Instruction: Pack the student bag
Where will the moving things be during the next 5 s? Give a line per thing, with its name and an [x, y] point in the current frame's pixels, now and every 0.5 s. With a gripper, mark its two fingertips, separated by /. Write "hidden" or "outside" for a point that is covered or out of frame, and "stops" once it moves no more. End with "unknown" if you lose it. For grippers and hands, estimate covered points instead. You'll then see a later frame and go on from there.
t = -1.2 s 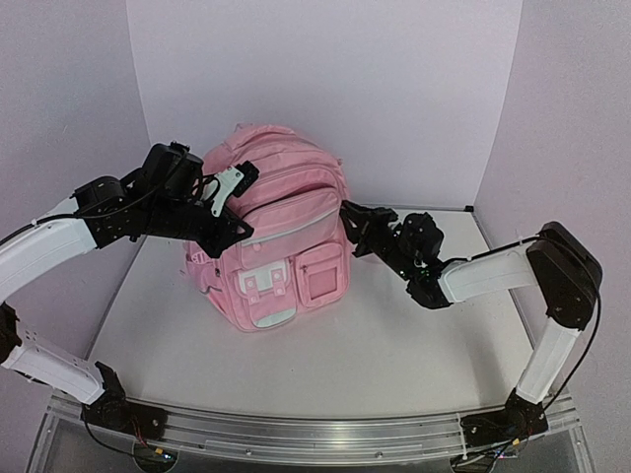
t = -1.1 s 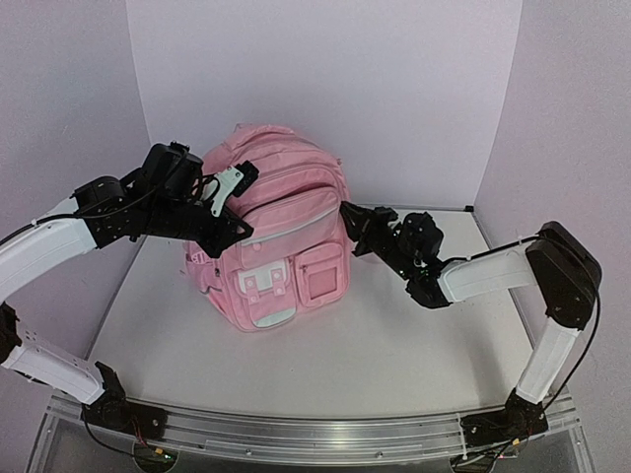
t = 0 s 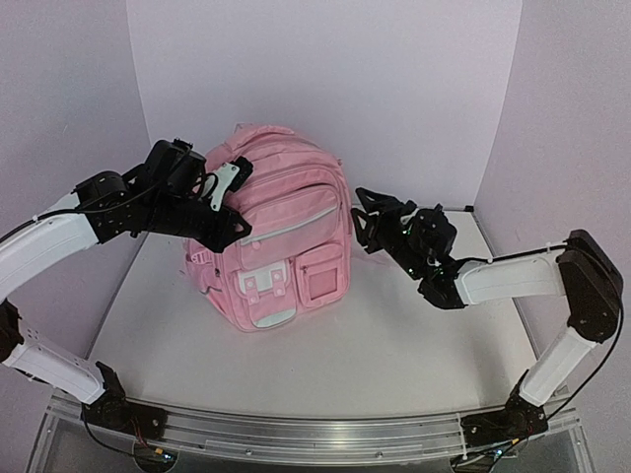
robot's left gripper: [245, 230]/[248, 231] [247, 230]/[249, 231] [247, 230]/[249, 231] [248, 230]/[250, 231] [248, 230]/[250, 231] [247, 229]/[249, 231] [246, 229]/[248, 230] [247, 228]/[249, 229] [252, 226]/[256, 228] [213, 207]/[232, 216] [202, 204]/[223, 213]
robot's right gripper: [358, 191]/[353, 209] [347, 207]/[341, 225] [342, 205]/[336, 221] [342, 203]/[338, 213] [346, 196]/[344, 199] [344, 187]/[343, 188] [341, 176]/[341, 177] [324, 165]/[324, 166] [297, 177]/[297, 177] stops

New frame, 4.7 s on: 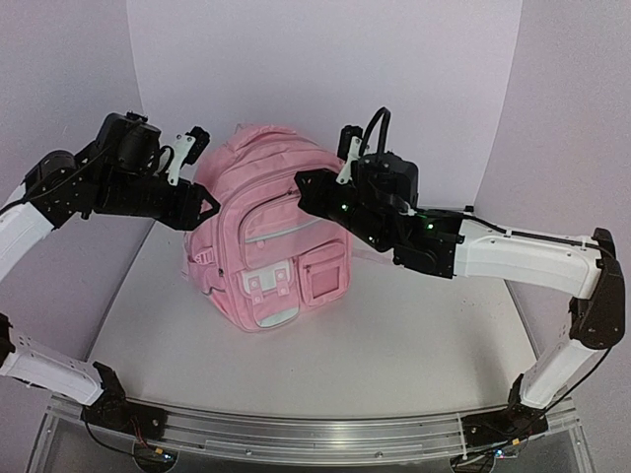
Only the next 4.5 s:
pink backpack: [270, 228] [271, 228] [295, 223] [309, 221] [313, 220] stops
robot's left gripper: [199, 201]/[217, 209] [218, 203]/[230, 208] [265, 200]/[266, 201] [287, 193]/[288, 193] [286, 194]/[287, 194] [286, 194]/[286, 194] [265, 198]/[286, 207] [165, 192]/[192, 189] [112, 215]/[146, 205] [103, 247]/[137, 234]
robot's right gripper: [299, 177]/[300, 178] [300, 177]/[301, 177] [323, 165]/[324, 165] [314, 176]/[315, 175] [288, 201]/[289, 200] [278, 225]/[282, 222] [289, 204]/[333, 178] [426, 173]/[460, 178] [498, 180]/[532, 192] [501, 205]/[535, 217]

